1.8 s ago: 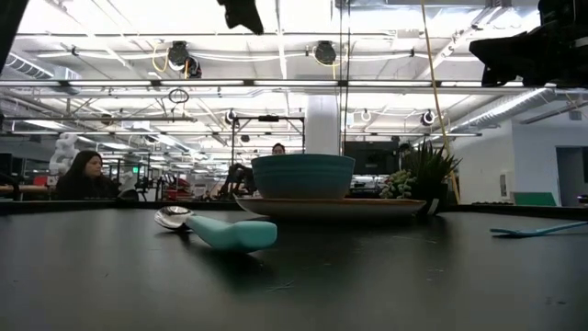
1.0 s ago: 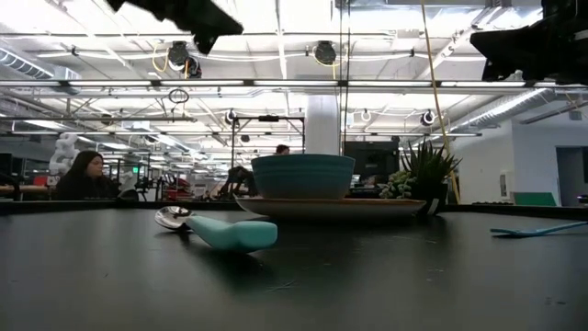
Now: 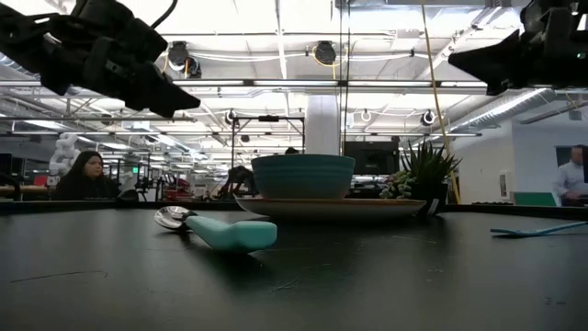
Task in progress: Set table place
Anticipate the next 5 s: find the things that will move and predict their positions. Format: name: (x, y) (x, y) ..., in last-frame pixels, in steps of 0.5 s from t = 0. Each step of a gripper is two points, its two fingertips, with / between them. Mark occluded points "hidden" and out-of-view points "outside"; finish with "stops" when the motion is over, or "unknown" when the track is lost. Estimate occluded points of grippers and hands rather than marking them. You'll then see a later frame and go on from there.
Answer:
right gripper: (448, 57)/(449, 62) (411, 60)/(413, 64) (381, 90)/(383, 95) (362, 93)/(364, 98) (343, 96)/(346, 101) (327, 100)/(329, 105) (320, 111)/(323, 115) (313, 122)/(317, 126) (313, 131)/(319, 135) (318, 139)/(326, 143) (323, 147)/(334, 152)

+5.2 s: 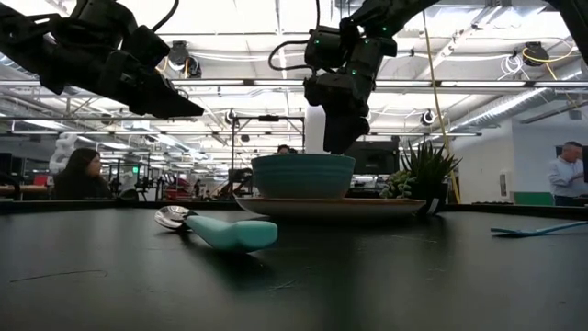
teal ribbed bowl: (303, 177) (303, 177) (303, 177) (307, 176) (318, 175) (327, 175) (332, 178) stops
right gripper: (325, 150)/(337, 155) (326, 157)/(341, 162) (327, 165)/(344, 169) (329, 170)/(345, 173) (332, 172)/(341, 175) (337, 174)/(341, 176) (343, 177)/(347, 179) (345, 177)/(350, 179) (344, 177)/(348, 179) (338, 175)/(354, 177) (327, 163)/(345, 167)

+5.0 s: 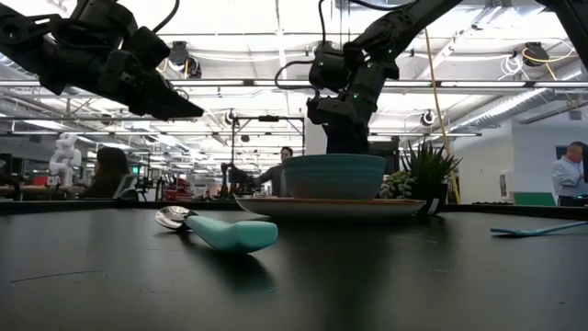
left gripper: (204, 111)/(201, 115) (203, 112)/(200, 116) (202, 114)/(200, 117) (202, 114)/(199, 118) (203, 111)/(200, 114) (204, 90)/(201, 93) (194, 73)/(191, 76) (185, 77)/(183, 80) (180, 74)/(178, 78) stops
right gripper: (327, 163)/(345, 167) (320, 142)/(325, 146) (317, 78)/(321, 82) (344, 53)/(347, 57) (381, 61)/(383, 66) (409, 60)/(412, 66) (428, 60)/(429, 66) (440, 65)/(442, 70) (455, 71)/(458, 75) (455, 66)/(458, 70) (465, 56)/(472, 62)

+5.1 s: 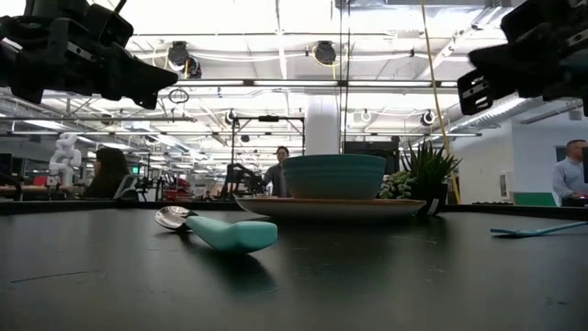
blue fork: (554, 229) (554, 229) (554, 229) (554, 229) (554, 229) (554, 229) (554, 229) (554, 229) (553, 229) (542, 216) (508, 168)
right gripper: (468, 54)/(476, 60) (464, 66)/(481, 83) (461, 79)/(486, 106) (473, 102)/(504, 128) (532, 164)/(565, 152) (548, 192)/(586, 186) (556, 216)/(586, 214) (559, 229)/(586, 229) (561, 231)/(583, 233) (555, 219)/(568, 221) (512, 172)/(523, 174)

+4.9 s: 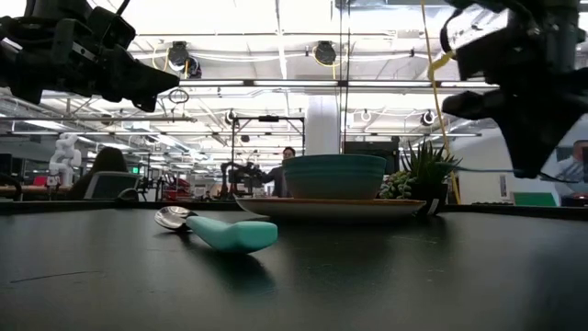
blue fork: (514, 171) (481, 154) (458, 142) (450, 129) (437, 112) (417, 110) (389, 99) (355, 87) (330, 89) (358, 105) (389, 127)
right gripper: (519, 176)/(531, 177) (481, 159)/(491, 161) (459, 148)/(468, 150) (455, 139)/(464, 141) (442, 124)/(448, 125) (421, 120)/(428, 122) (390, 105)/(397, 108) (354, 91)/(361, 94) (329, 95)/(336, 98) (359, 110)/(365, 112) (389, 131)/(395, 132)

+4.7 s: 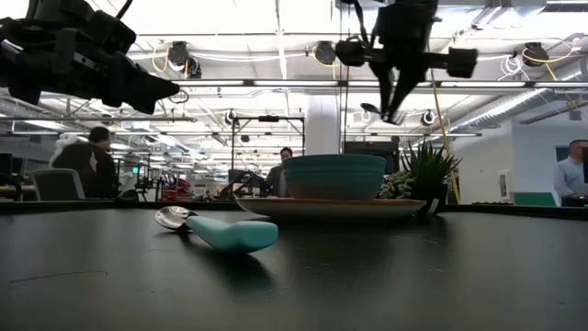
blue fork: (381, 114) (394, 136) (408, 157) (416, 170) (406, 148) (395, 125) (385, 107) (360, 98) (319, 97) (283, 104) (262, 107)
right gripper: (384, 119)/(390, 120) (393, 139)/(398, 140) (401, 160)/(407, 160) (406, 172)/(412, 172) (397, 149)/(402, 150) (388, 127)/(393, 128) (379, 108)/(385, 110) (356, 102)/(362, 105) (316, 103)/(321, 106) (282, 110)/(287, 113) (261, 115)/(267, 118)

